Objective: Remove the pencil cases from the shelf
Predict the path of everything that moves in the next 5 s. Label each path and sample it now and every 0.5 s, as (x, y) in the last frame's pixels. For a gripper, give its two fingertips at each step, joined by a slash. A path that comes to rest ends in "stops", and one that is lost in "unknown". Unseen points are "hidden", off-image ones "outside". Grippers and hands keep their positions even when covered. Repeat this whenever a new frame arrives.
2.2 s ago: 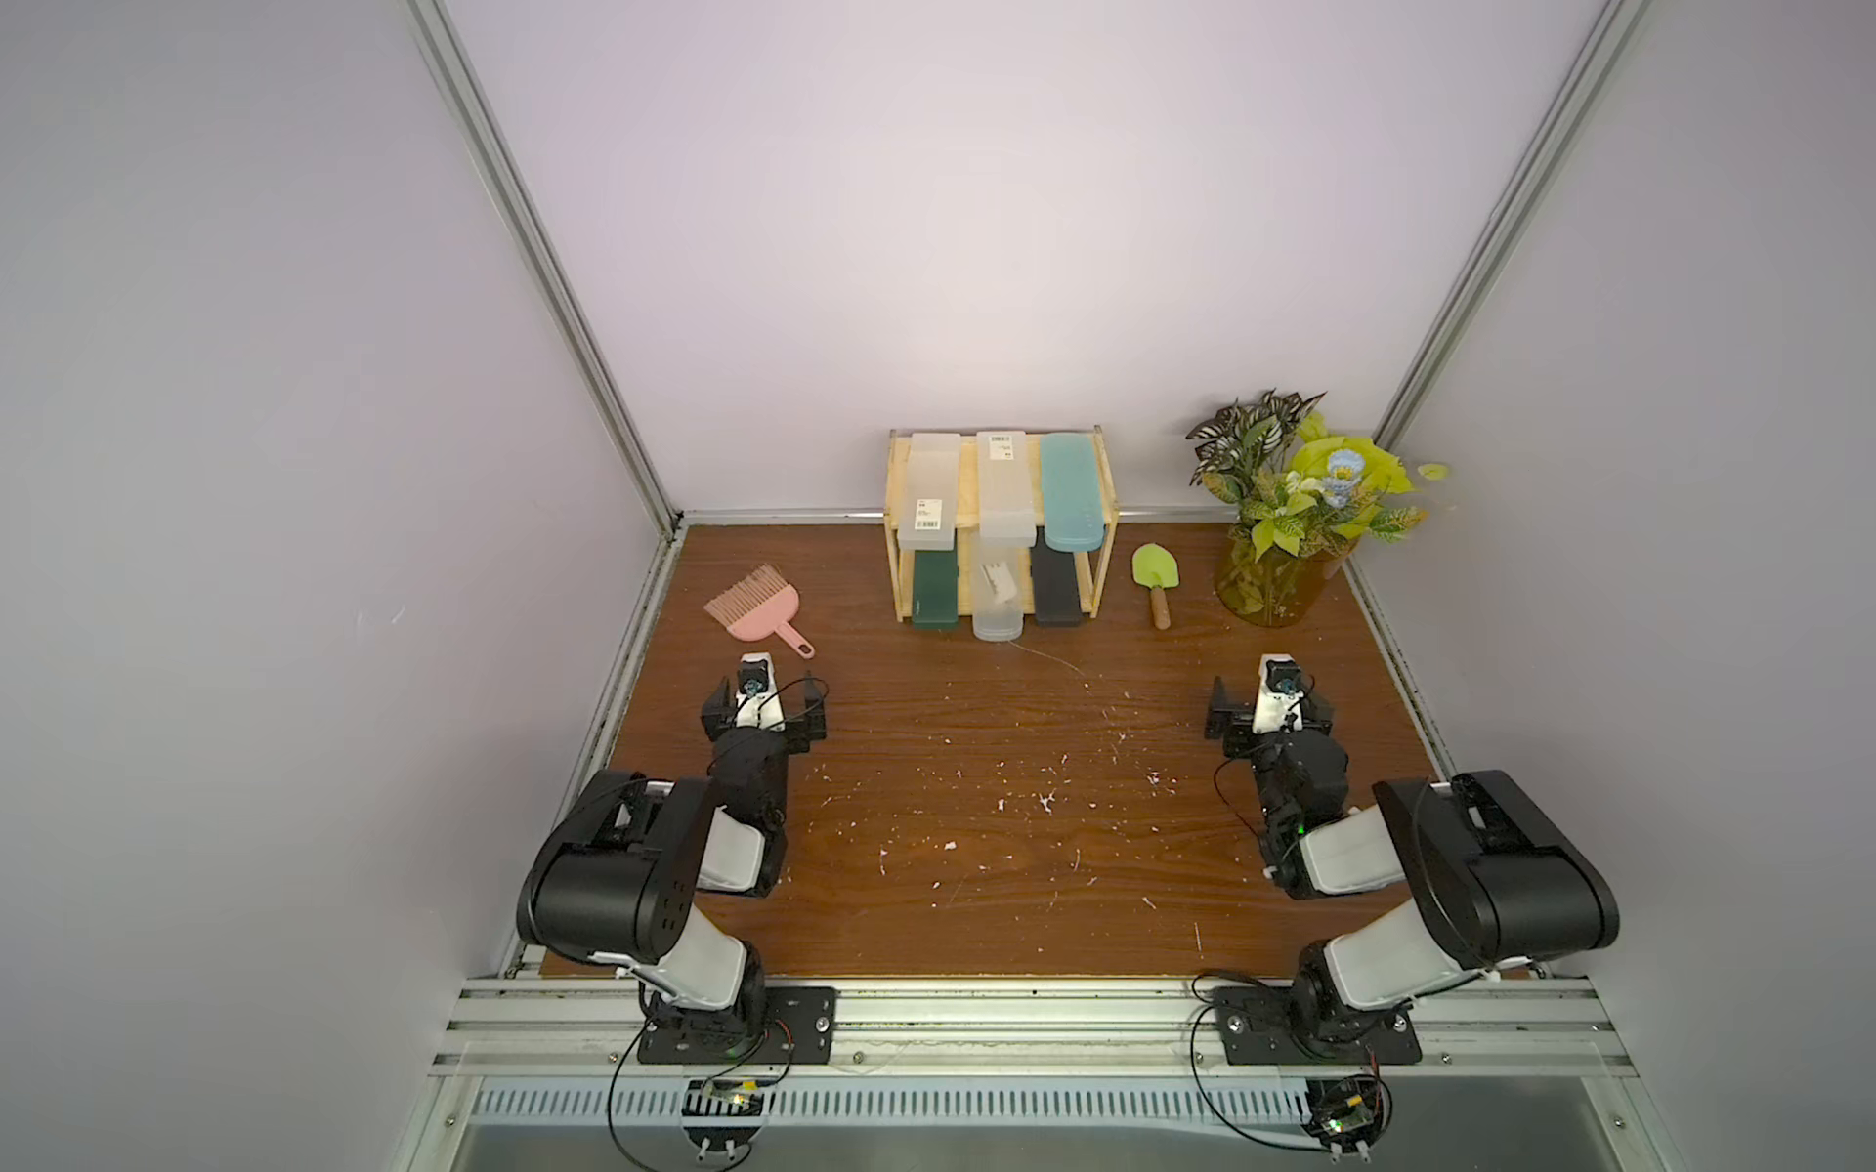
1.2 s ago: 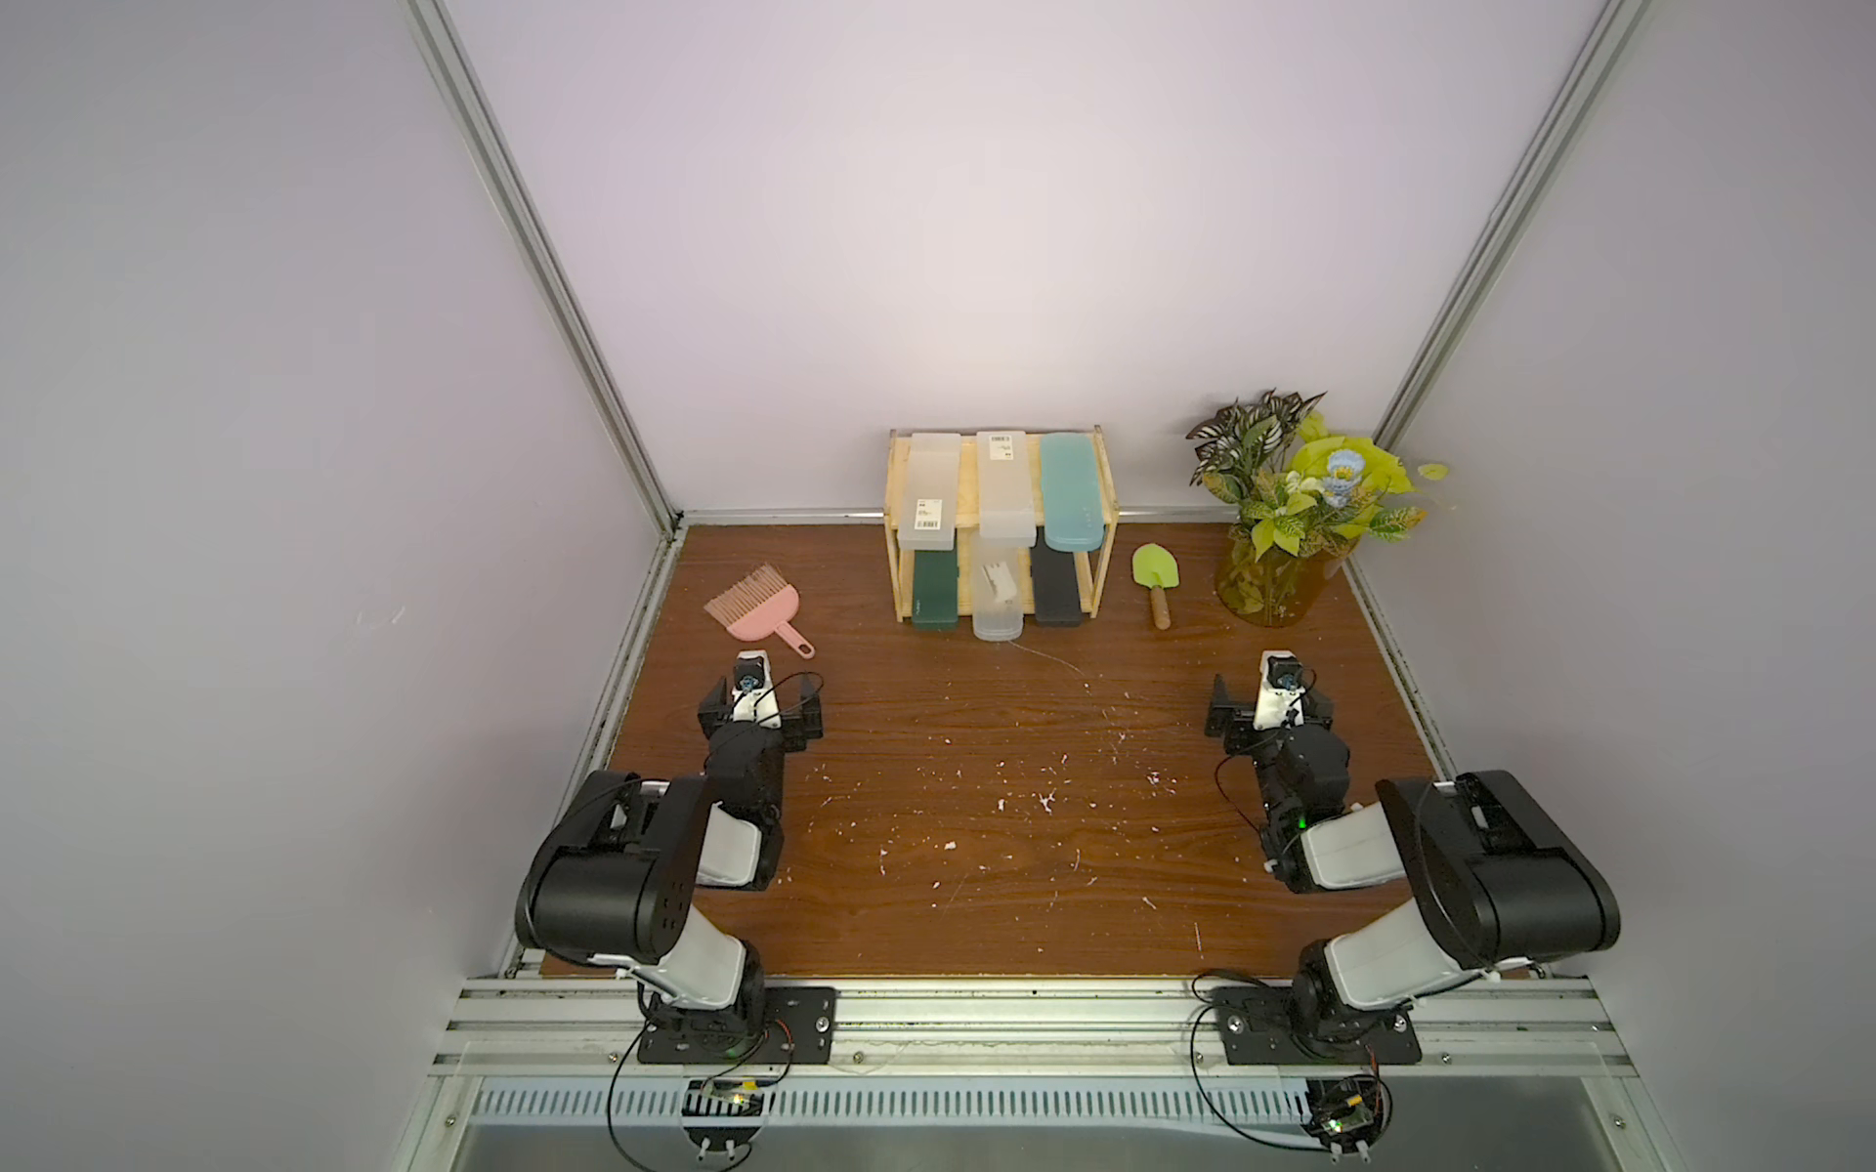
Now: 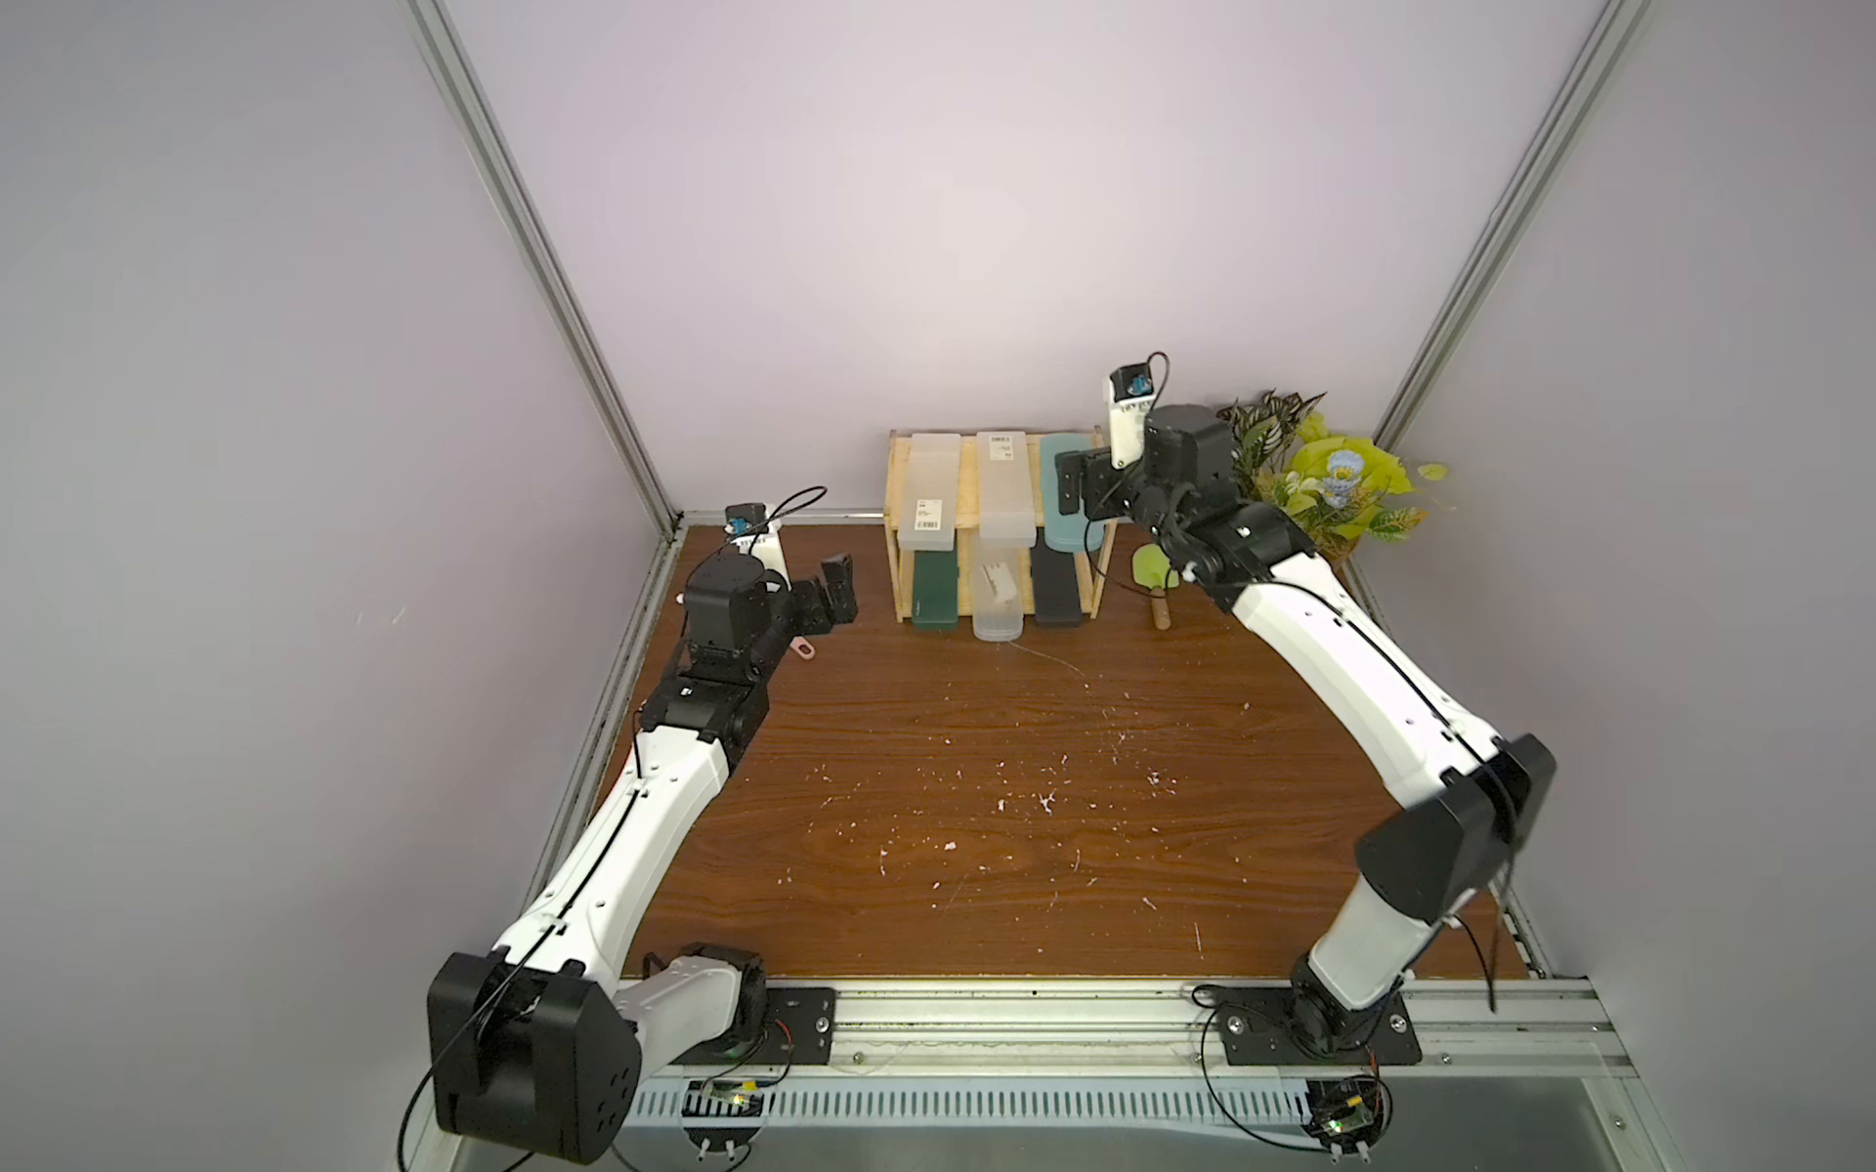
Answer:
light blue pencil case: (1070, 489) (1070, 489) (1070, 489) (1070, 489) (1069, 489) (1067, 489) (1082, 464) (1144, 575) (1188, 709) (1183, 764) (1182, 766)
robot's left gripper: (778, 568)/(849, 558) (789, 591)/(859, 580) (797, 599)/(866, 588) (796, 600)/(865, 589) (793, 598)/(862, 586) (791, 598)/(861, 587) (789, 597)/(860, 586) (788, 602)/(859, 590) (799, 616)/(867, 605) (803, 626)/(870, 614) (806, 631)/(872, 618)
robot's right gripper: (1060, 458)/(1137, 443) (1026, 476)/(1092, 467) (1035, 502)/(1099, 493) (1037, 501)/(1101, 494) (1042, 503)/(1099, 499) (1046, 501)/(1098, 499) (1054, 486)/(1107, 484) (1124, 539)/(1183, 533) (1168, 759)/(1224, 759) (1155, 783)/(1212, 786) (1147, 768)/(1215, 772)

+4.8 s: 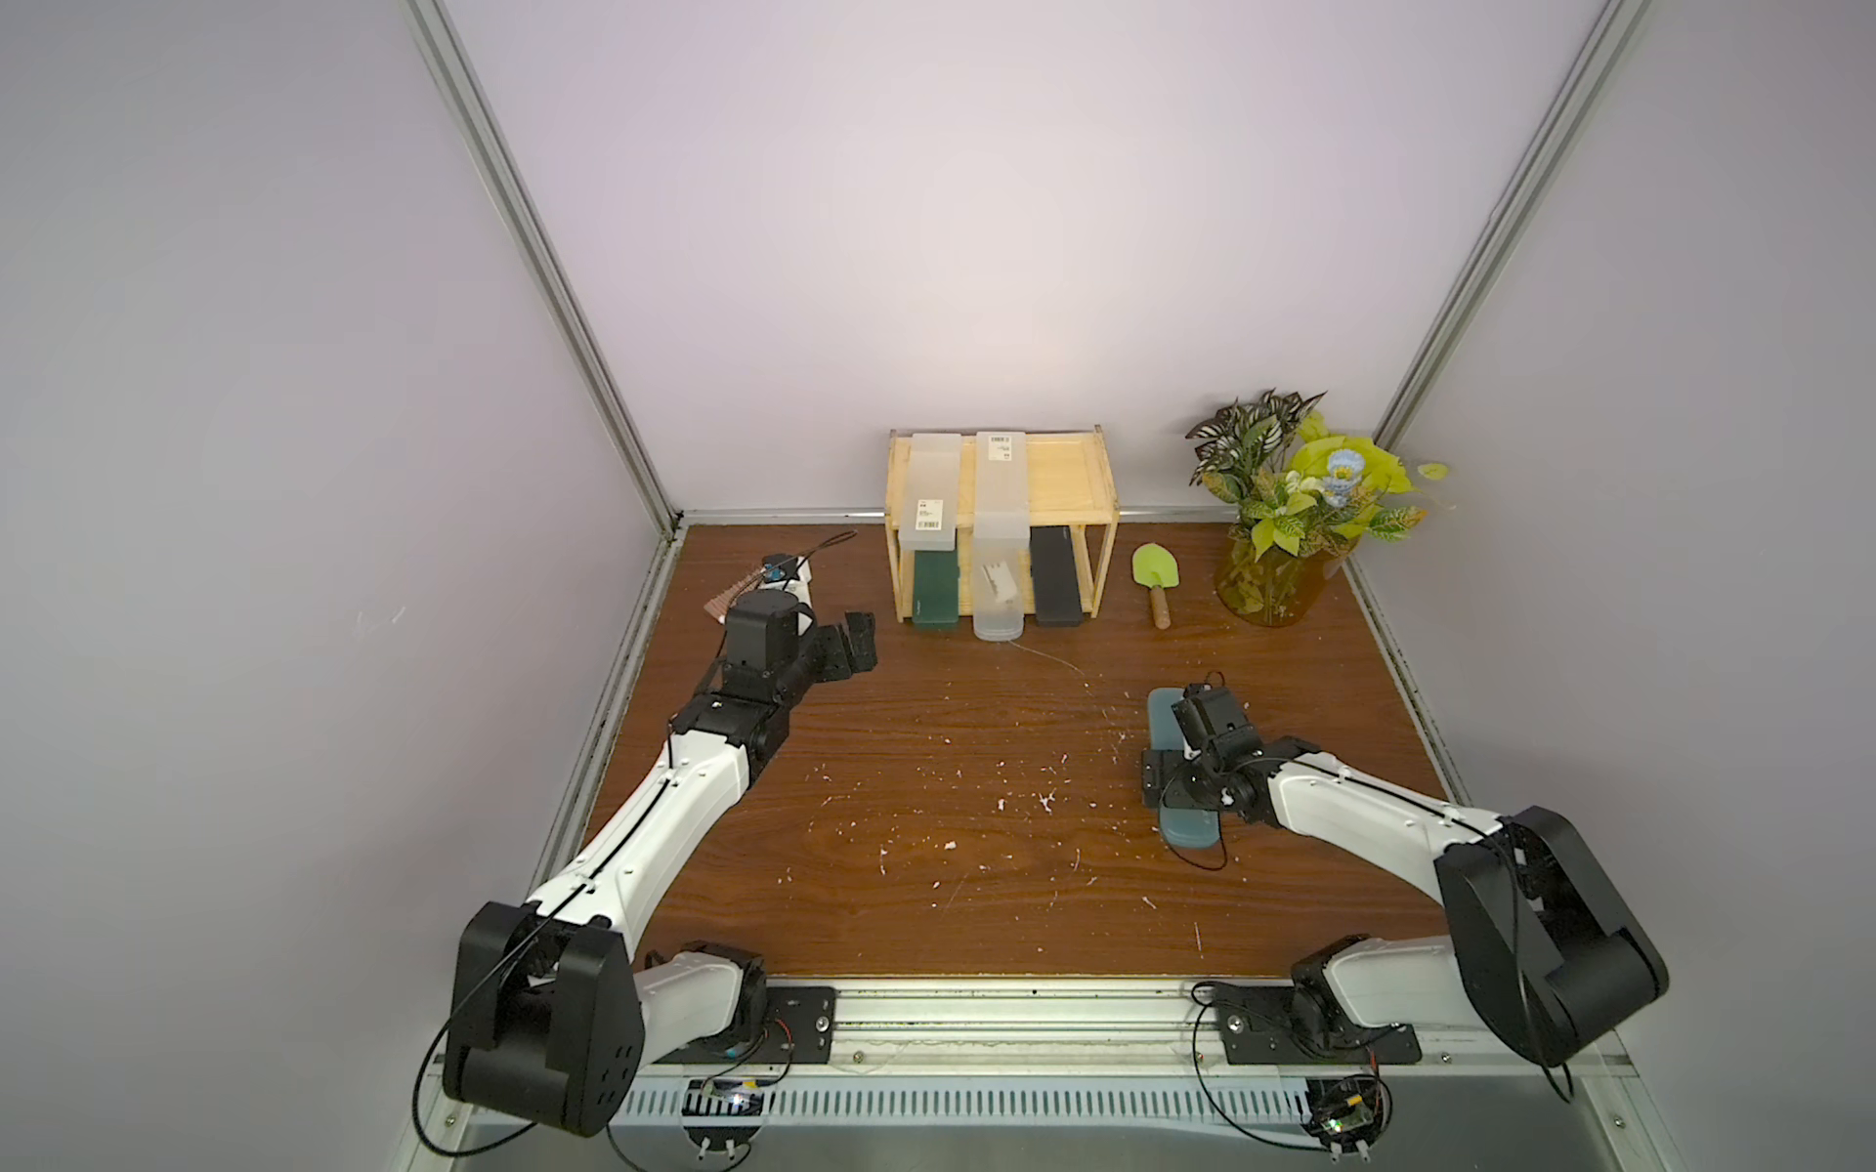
light blue pencil case: (1181, 768) (1184, 765) (1205, 765) (1235, 762) (1239, 741) stops
robot's left gripper: (805, 630)/(871, 618) (806, 631)/(872, 618) (807, 631)/(872, 619) (811, 637)/(876, 626) (827, 637)/(888, 626) (830, 640)/(891, 629) (826, 621)/(888, 611) (877, 539)/(947, 538) (859, 552)/(930, 547) (818, 576)/(891, 570) (816, 582)/(889, 577)
robot's right gripper: (1148, 779)/(1216, 783) (1150, 755)/(1209, 760) (1172, 753)/(1228, 760) (1204, 752)/(1263, 762) (1205, 728)/(1262, 726) (1215, 735)/(1282, 735) (1221, 696)/(1292, 696) (1159, 602)/(1235, 588) (1019, 481)/(1088, 470) (963, 504)/(1028, 495) (965, 502)/(1030, 494)

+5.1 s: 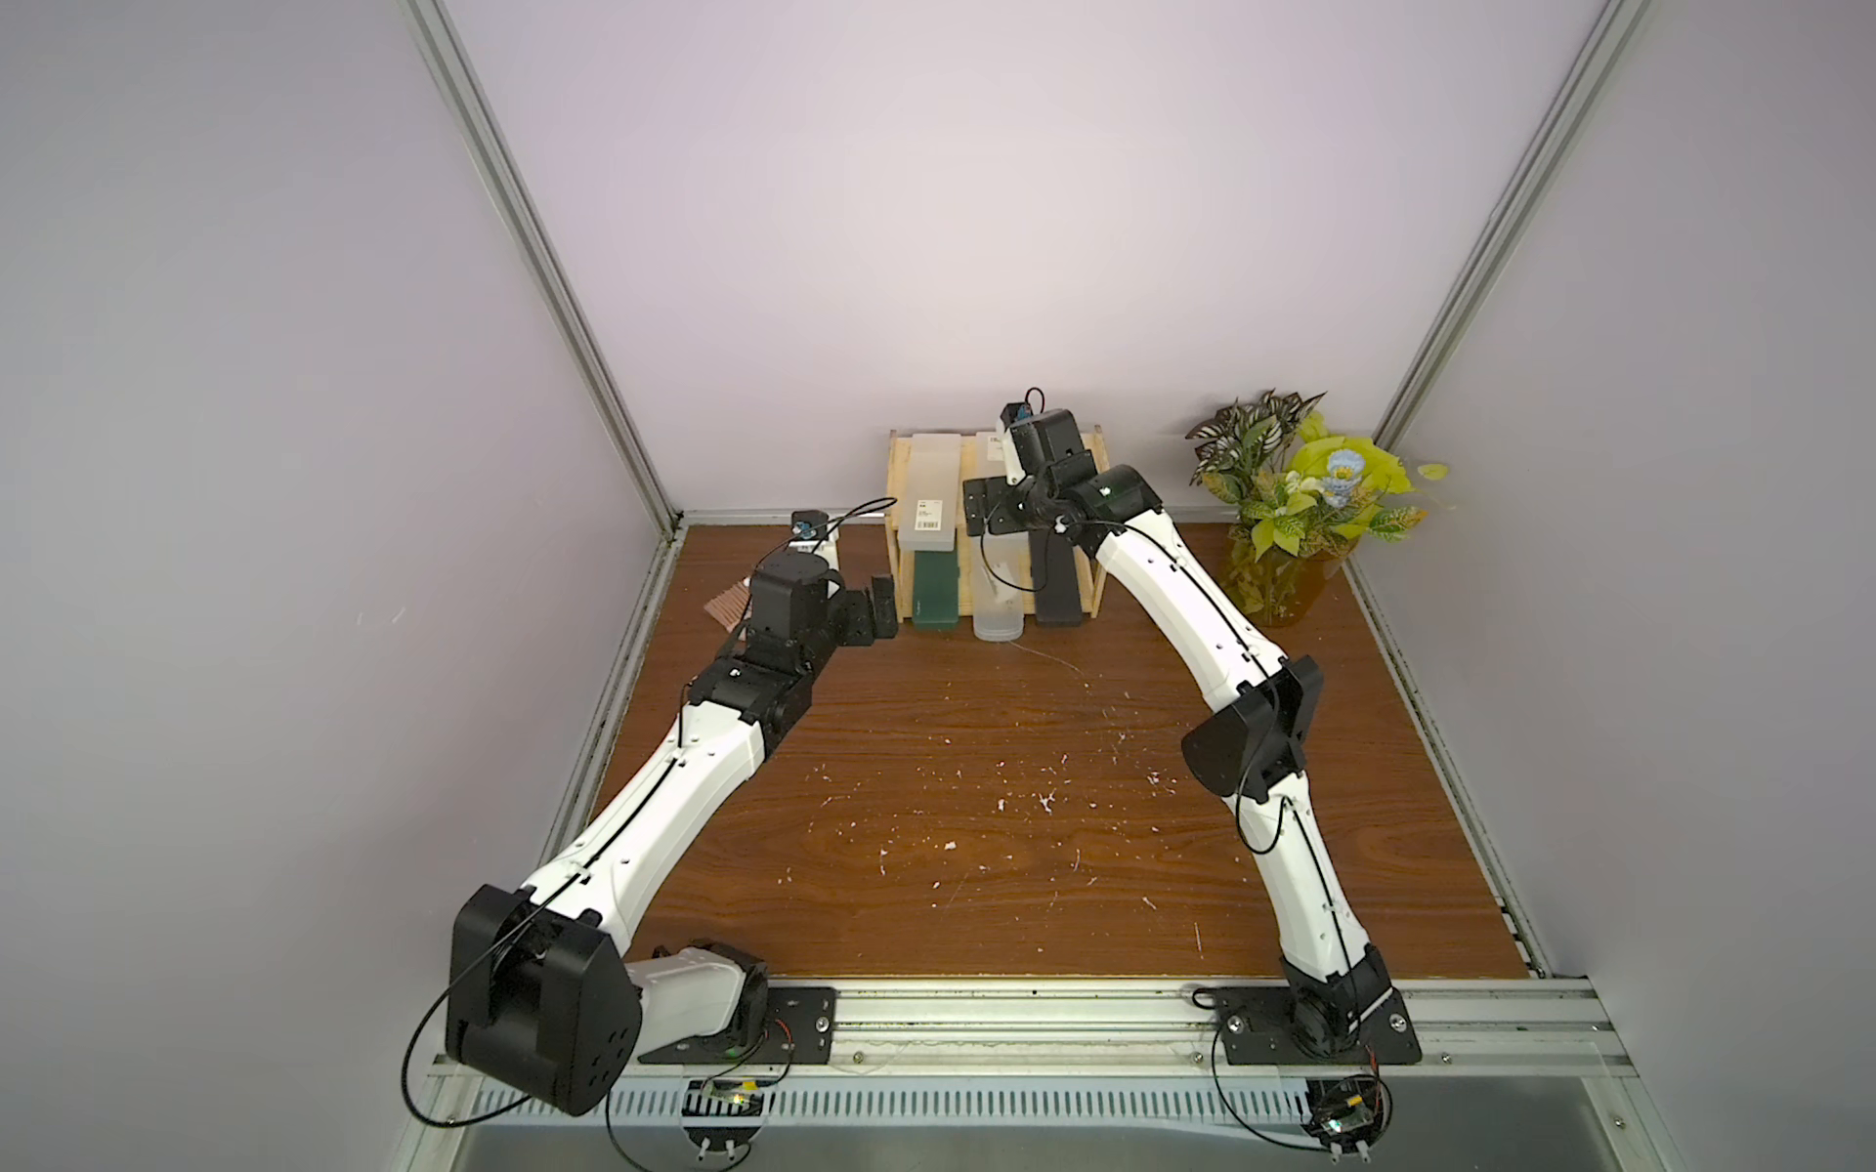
translucent labelled pencil case: (1000, 486) (988, 489) (997, 489) (1077, 565) (1153, 655) (1172, 737) (1166, 750) stops
robot's right gripper: (965, 503)/(1029, 495) (968, 514)/(1024, 507) (984, 511)/(1034, 506) (1035, 480)/(1091, 475) (1137, 684)/(1196, 679) (1148, 785)/(1202, 785) (1140, 786)/(1191, 790) (1134, 784)/(1198, 789) (1128, 730)/(1199, 734) (1180, 782)/(1194, 783) (1191, 808)/(1191, 808)

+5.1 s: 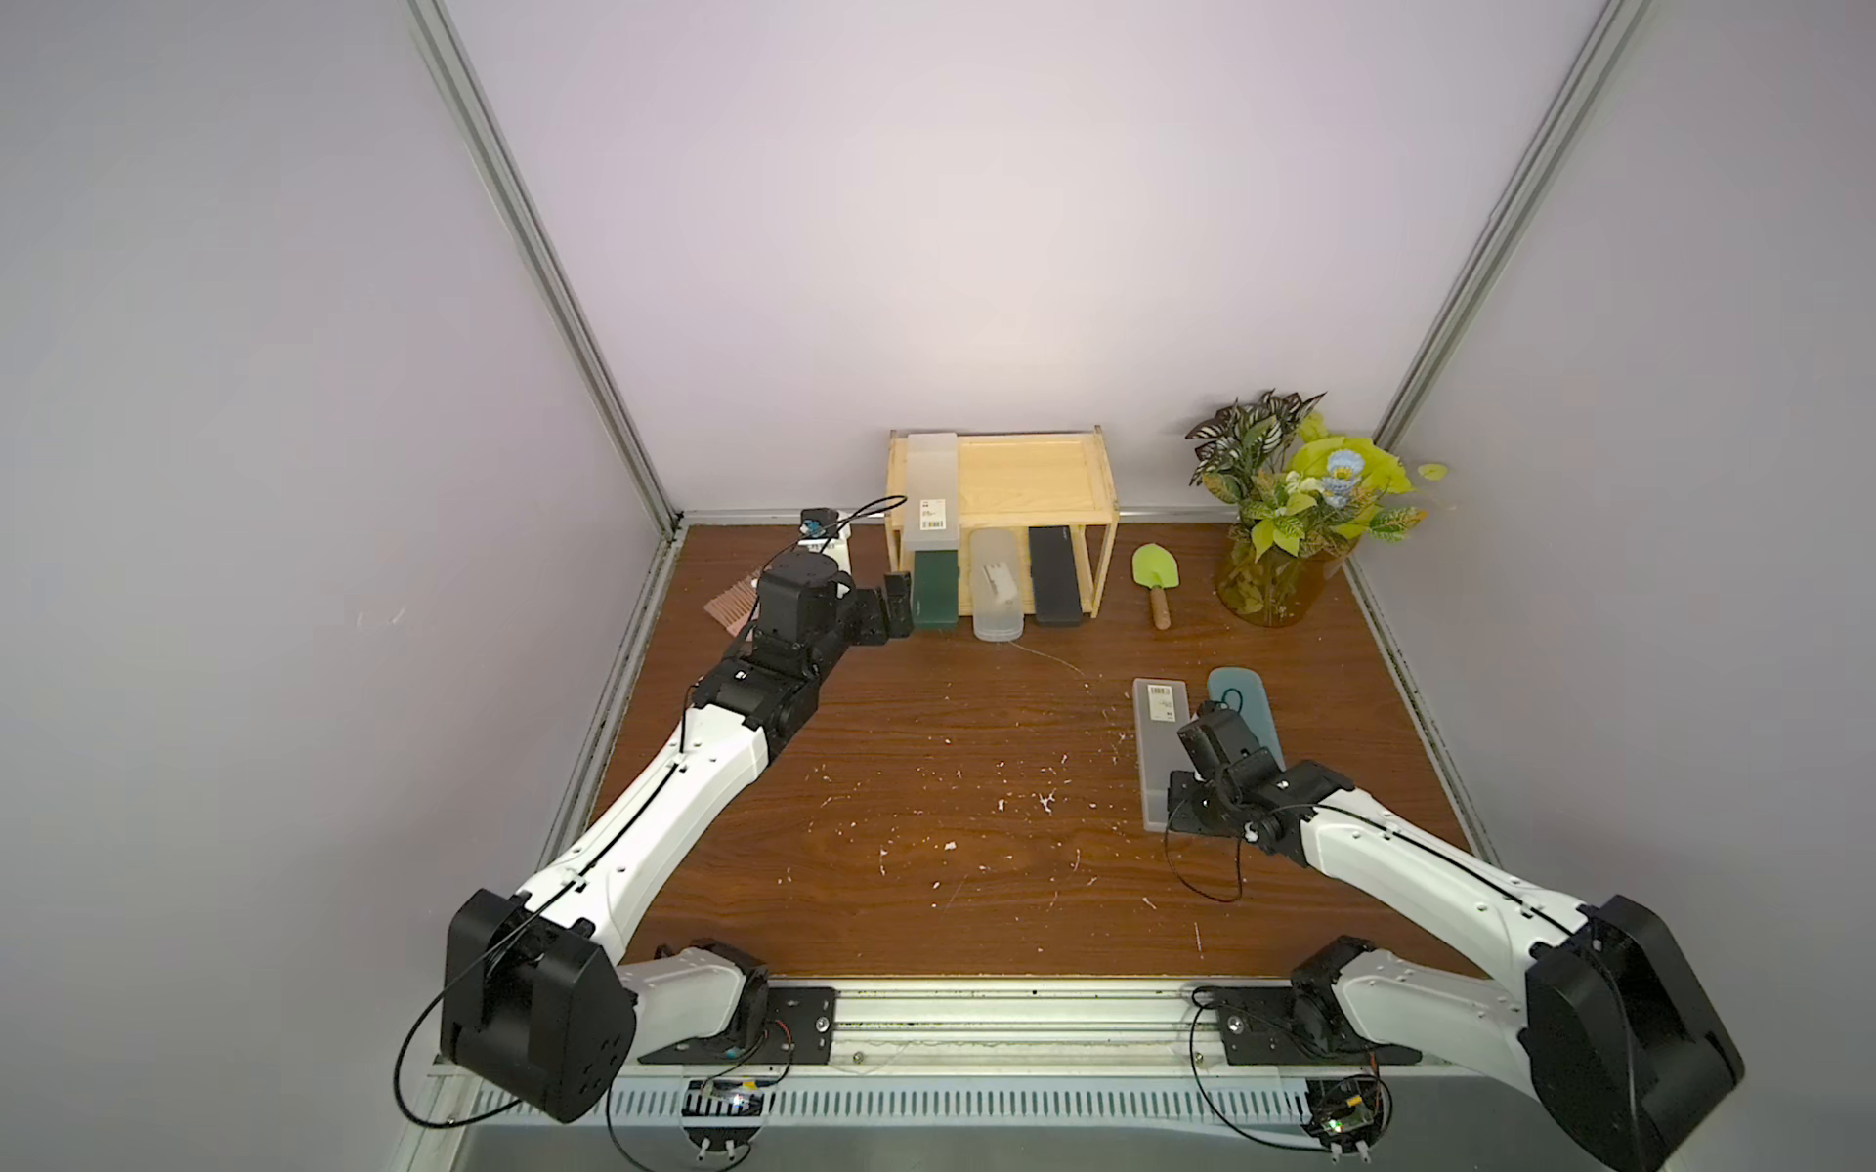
translucent labelled pencil case: (929, 489) (929, 489) (929, 489) (929, 489) (929, 489) (929, 489) (930, 490) (932, 492) (968, 611) (1021, 725) (1064, 738)
robot's left gripper: (835, 581)/(907, 575) (840, 561)/(913, 556) (900, 433)/(973, 432) (914, 466)/(982, 468) (914, 477)/(981, 479) (912, 481)/(978, 479) (921, 486)/(969, 484) (922, 486)/(967, 483) (946, 556)/(998, 553) (1001, 733)/(1051, 735) (1050, 732)/(1097, 731)
robot's right gripper: (1188, 802)/(1188, 802) (1142, 746)/(1213, 752) (1132, 656)/(1204, 655) (1134, 677)/(1207, 674) (1148, 676)/(1222, 674) (1154, 688)/(1227, 687) (1161, 688)/(1233, 688) (1166, 683)/(1240, 684) (1172, 642)/(1246, 641) stops

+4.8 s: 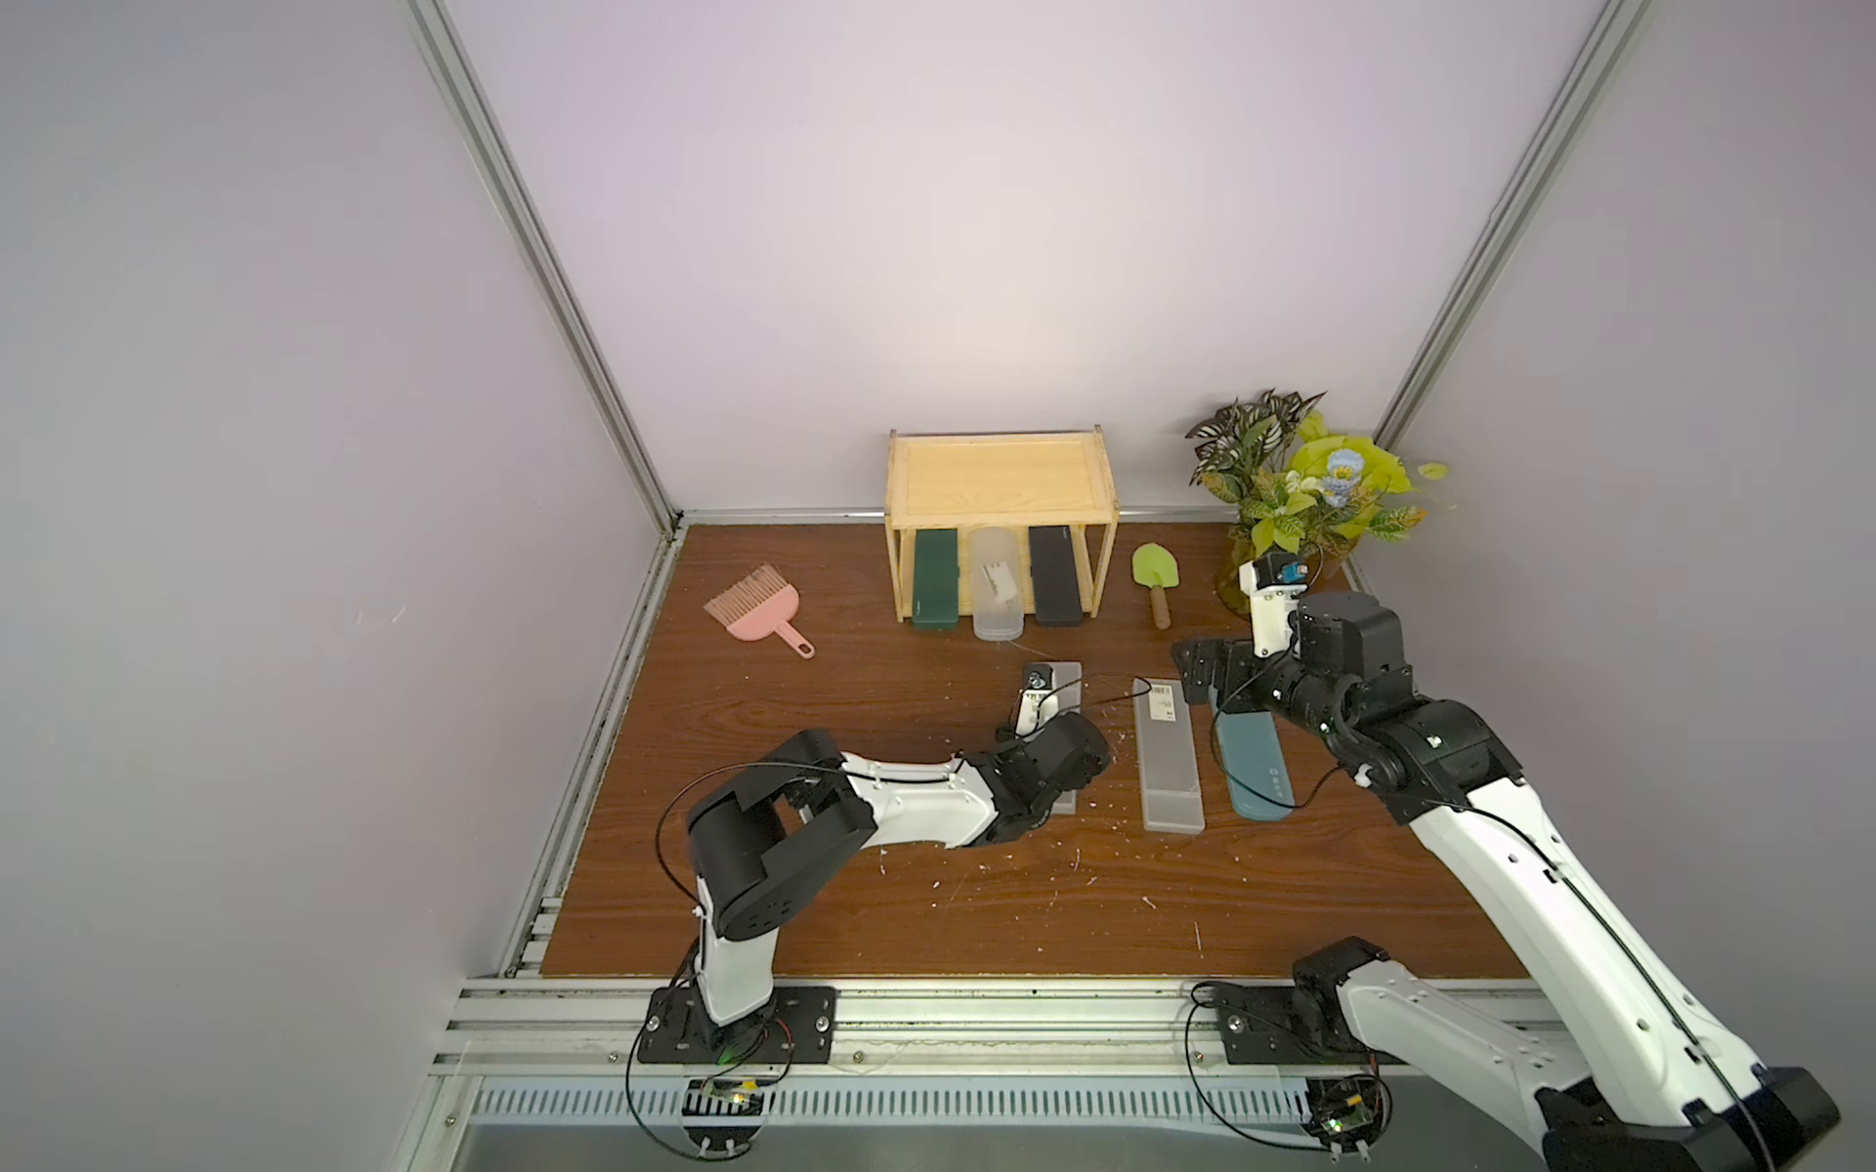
translucent labelled pencil case: (1052, 735) (1082, 741) stops
robot's left gripper: (1032, 730)/(1080, 730) (1064, 736)/(1112, 734) (1063, 735)/(1125, 730) (1055, 655)/(1129, 660) (962, 615)/(1031, 620) (914, 614)/(976, 615) (914, 603)/(975, 605) (908, 605)/(969, 606) stops

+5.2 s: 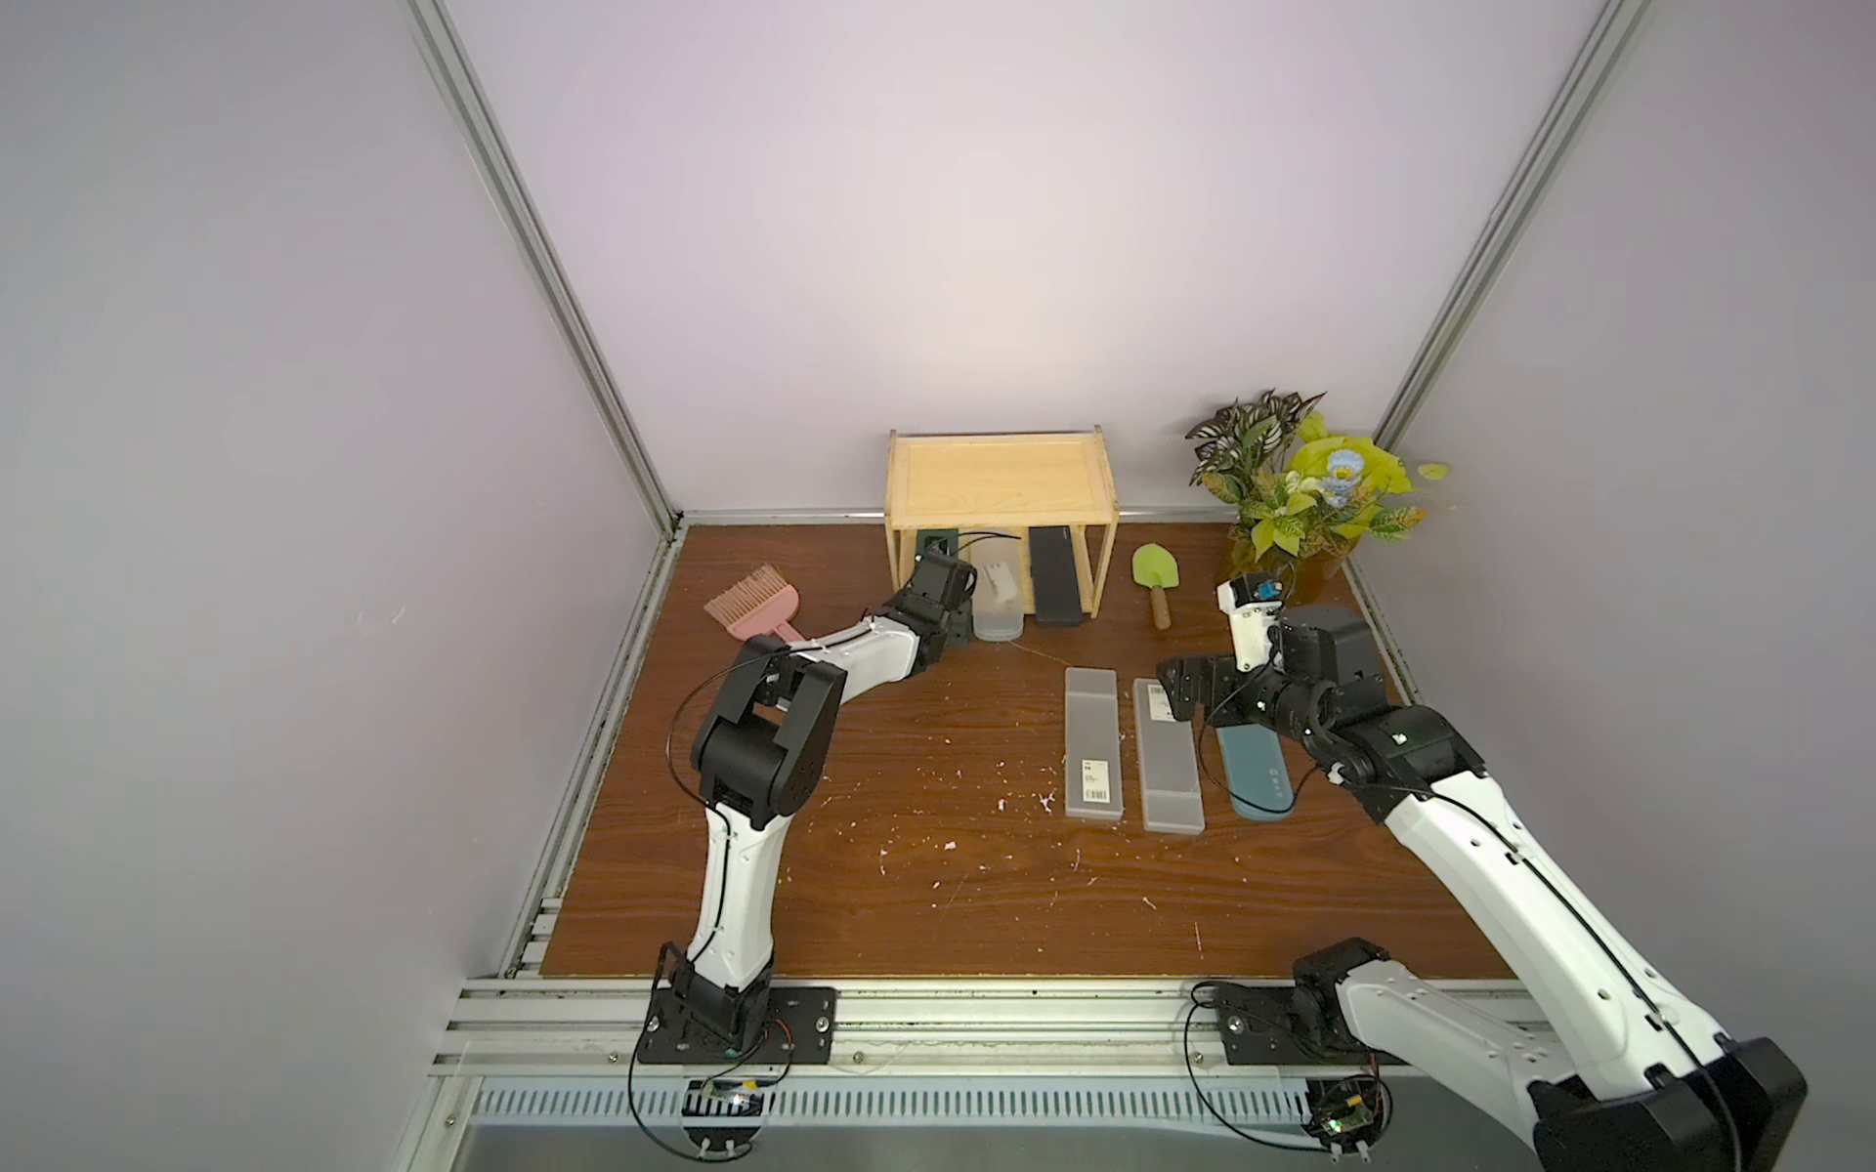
dark green pencil case: (938, 577) (924, 611) (914, 671) (902, 726) (900, 737) (904, 738) (910, 738) (934, 741) (971, 743) (1007, 739) (1011, 741)
robot's left gripper: (917, 610)/(955, 611) (900, 640)/(940, 639) (900, 696)/(941, 695) (878, 760)/(921, 756) (872, 785)/(938, 781) (891, 712)/(959, 708) (888, 728)/(954, 726) (904, 734)/(949, 733) (962, 732)/(1008, 729) (996, 732)/(1043, 730) (993, 736)/(1047, 735)

